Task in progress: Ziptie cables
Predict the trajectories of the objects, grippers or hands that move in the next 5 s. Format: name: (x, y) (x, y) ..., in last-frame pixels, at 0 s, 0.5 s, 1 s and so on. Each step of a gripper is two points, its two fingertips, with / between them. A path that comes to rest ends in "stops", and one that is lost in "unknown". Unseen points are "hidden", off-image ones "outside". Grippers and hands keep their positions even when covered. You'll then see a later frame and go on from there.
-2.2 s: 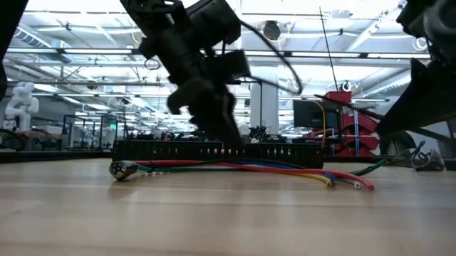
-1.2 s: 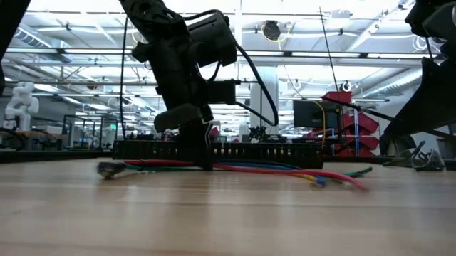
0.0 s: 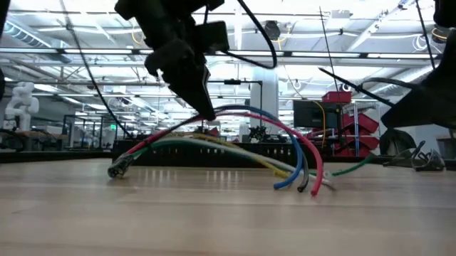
multicolored cable bundle: (228, 144) (221, 167) (222, 170) (222, 170) (222, 170) (222, 170) (222, 170) (222, 170) (222, 170) (225, 169) (228, 164)
black zip tie: (379, 98) (355, 91) (320, 51) (296, 38) (280, 43) (268, 61) (186, 32) (103, 82) (83, 146) (69, 146) (92, 145)
black zip tie: (94, 87) (106, 115) (104, 104) (107, 100) (105, 100) (105, 100) (105, 100) (105, 100) (105, 100) (98, 101) (94, 91)
robot's left gripper: (212, 119)/(211, 119) (218, 113)/(213, 113) (263, 42)/(262, 27) (268, 31)/(268, 17) (270, 18)/(270, 8) (261, 18)/(261, 18) outside (111, 40)/(111, 40) (82, 103)/(82, 103) (63, 112)/(63, 112) (80, 105)/(80, 105)
robot's right gripper: (384, 124)/(384, 124) (356, 128)/(356, 128) (315, 65)/(315, 65) (285, 49)/(285, 49) (278, 56)/(278, 56) (282, 65)/(282, 66) (278, 119)/(276, 119) (209, 103)/(204, 103) (180, 148)/(173, 143) (173, 176)/(171, 174) (177, 152)/(177, 152)

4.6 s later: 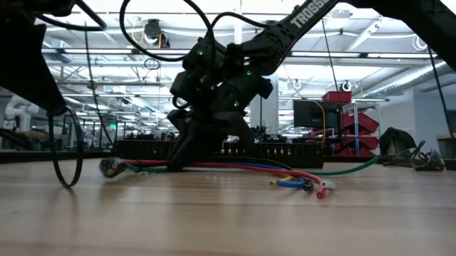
multicolored cable bundle: (225, 169) (229, 162) (234, 162) (241, 173) (242, 171) (241, 170) (241, 169) (241, 169) (241, 169) (242, 169) (251, 171)
black zip tie: (66, 146) (98, 145) (131, 141) (163, 132) (171, 133) (175, 130) (168, 133) (154, 138) (151, 139) (157, 141) (174, 145)
black zip tie: (96, 101) (94, 89) (107, 89) (142, 106) (150, 103) (160, 101) (160, 98) (153, 96) (152, 96) (151, 96) (158, 97)
robot's left gripper: (64, 112)/(64, 112) (87, 102)/(87, 102) (126, 100)/(126, 100) (150, 108)/(150, 108) (156, 110)/(156, 110) (167, 101)/(167, 101) (172, 99)/(178, 98) outside (104, 124)/(116, 117) (121, 160)/(136, 161) (137, 181)/(141, 182)
robot's right gripper: (174, 177)/(174, 176) (173, 145)/(173, 145) (163, 144)/(162, 144) (198, 120)/(188, 119) (229, 147)/(215, 141) (194, 155)/(179, 134) (221, 154)/(207, 132) (237, 93)/(230, 84) (218, 103)/(213, 107) (217, 108)/(211, 111) (220, 107)/(214, 112)

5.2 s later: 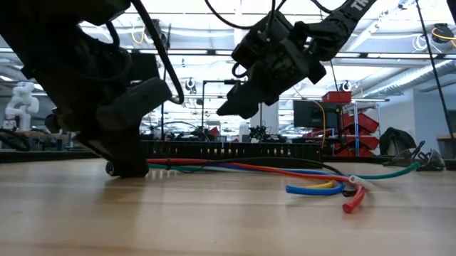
multicolored cable bundle: (256, 171) (256, 171) (257, 171) (258, 171) (262, 166) (268, 160) (273, 154) (242, 156) (210, 162) (210, 170) (210, 176)
black zip tie: (184, 146) (184, 149) (183, 156) (182, 164) (188, 157) (197, 147) (205, 137) (216, 145) (223, 154) (216, 149) (212, 146)
black zip tie: (162, 98) (162, 98) (162, 98) (162, 98) (162, 91) (162, 82) (162, 73) (129, 85) (92, 100) (72, 104) (61, 108)
robot's left gripper: (132, 182)/(136, 183) (130, 183)/(134, 185) (129, 184)/(133, 185) (130, 183)/(133, 184) (129, 182)/(132, 183) (134, 178)/(138, 179) (124, 165)/(127, 165) (96, 119)/(99, 117) (31, 152)/(38, 149) (113, 117)/(134, 104) (178, 105)/(202, 90)
robot's right gripper: (224, 102)/(217, 109) (207, 109)/(201, 115) (190, 123)/(187, 128) (189, 143)/(185, 149) (187, 153)/(185, 156) (192, 154)/(192, 154) (223, 137)/(223, 137) (237, 143)/(237, 143) (241, 140)/(241, 140) (234, 154)/(232, 151) (236, 126)/(234, 122)

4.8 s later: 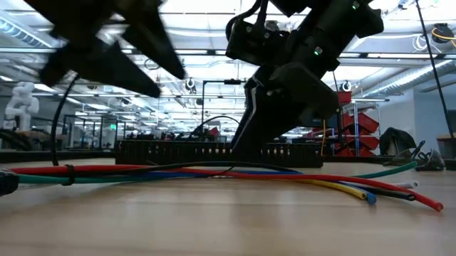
black zip tie: (61, 107) (62, 110) (60, 110) (62, 110) (74, 110) (78, 108) (72, 108) (62, 110) stops
black slotted cable duct: (219, 154) (219, 154) (219, 154) (219, 154) (219, 154) (219, 154) (215, 154) (209, 154) stops
robot's left gripper: (162, 94)/(184, 78) (171, 111)/(196, 93) (146, 151)/(172, 138) (153, 166)/(179, 156) (180, 170)/(205, 161) (176, 109)/(198, 97) (148, 104)/(167, 101) (129, 99)/(147, 97) (133, 100)/(151, 97) stops
robot's right gripper: (235, 152)/(233, 147) (243, 95)/(240, 92) (263, 122)/(261, 120) (276, 105)/(273, 103) (282, 112)/(279, 110) (259, 108)/(258, 111) (217, 148)/(219, 151) (213, 157)/(215, 160) (211, 154)/(212, 157) (208, 162)/(210, 165) (195, 170)/(196, 171)

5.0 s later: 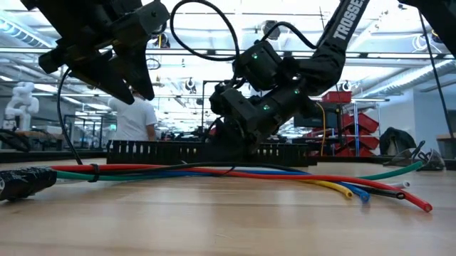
multicolored cable bundle: (211, 175) (211, 175) (211, 175) (211, 175) (211, 174) (212, 168) (213, 164) (220, 172) (240, 174) (246, 176) (246, 176)
black zip tie: (218, 148) (220, 149) (221, 150) (220, 151) (207, 148) (204, 130) (219, 113) (236, 124) (249, 127) (255, 128) (256, 133)
black zip tie: (61, 110) (65, 109) (67, 108) (67, 108) (73, 107) (88, 103) (100, 100) (105, 100) (112, 101) stops
robot's left gripper: (133, 101)/(151, 98) (130, 105)/(148, 101) (131, 104)/(149, 99) (129, 104)/(147, 98) (136, 102)/(153, 96) (170, 70)/(187, 62) (166, 86)/(177, 84) (218, 108)/(227, 112) (252, 90)/(261, 93) (260, 97)/(268, 100) (269, 112)/(270, 112)
robot's right gripper: (195, 170)/(196, 171) (198, 153)/(199, 162) (175, 153)/(176, 162) (173, 166)/(173, 174) (177, 168)/(177, 168) (181, 102)/(181, 102) (214, 70)/(214, 70) (232, 74)/(232, 74) (244, 66)/(244, 66) (248, 69)/(248, 69) (240, 76)/(240, 76)

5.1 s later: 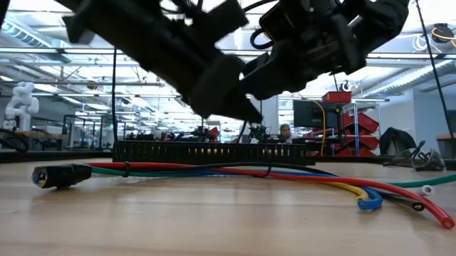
multicolored cable bundle: (246, 176) (249, 175) (251, 175) (253, 174) (255, 174) stops
black zip tie: (256, 134) (258, 135) (259, 136) (260, 137) (260, 137) (259, 137) (259, 138) (259, 140) (262, 141) (264, 140) (266, 140)
black zip tie: (114, 102) (116, 102) (118, 102) (119, 102) (120, 102) stops
robot's left gripper: (261, 122)/(262, 123) (256, 137)/(256, 137) (261, 129)/(262, 129) (263, 129)/(263, 129) (264, 128)/(265, 128) (259, 134)/(260, 134) (260, 135)/(261, 135) (260, 137)/(261, 137) (259, 137)/(263, 137) (259, 134)/(264, 135) (253, 127)/(260, 128)
robot's right gripper: (232, 82)/(232, 82) (231, 44)/(231, 44) (264, 81)/(258, 85) (249, 102)/(243, 104) (244, 102)/(243, 102) (238, 95)/(238, 95) (253, 88)/(250, 89) (241, 106)/(238, 107) (240, 111)/(240, 111) (245, 105)/(245, 105) (247, 107)/(247, 107)

